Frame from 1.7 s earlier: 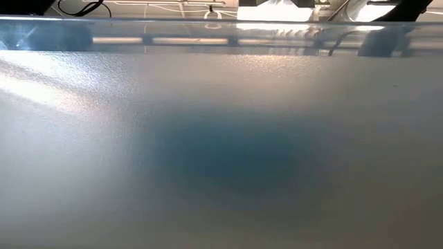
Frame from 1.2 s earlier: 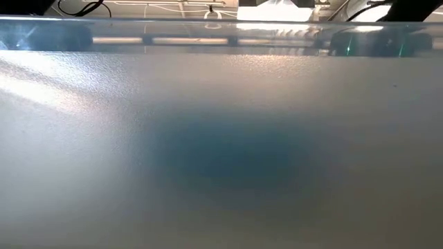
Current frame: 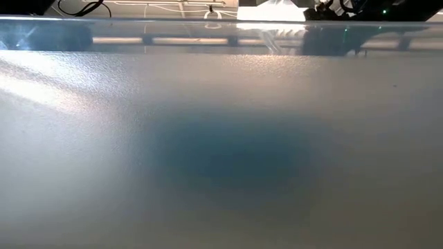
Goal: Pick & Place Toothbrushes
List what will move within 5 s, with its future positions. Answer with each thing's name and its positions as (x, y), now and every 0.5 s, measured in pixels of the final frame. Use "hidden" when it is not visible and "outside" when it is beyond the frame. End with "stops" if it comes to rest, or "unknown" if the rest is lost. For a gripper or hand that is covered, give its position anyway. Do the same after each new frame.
toothbrush in clear wrapper: (278, 51) (278, 42) (262, 30) hidden hidden hidden hidden hidden hidden hidden hidden

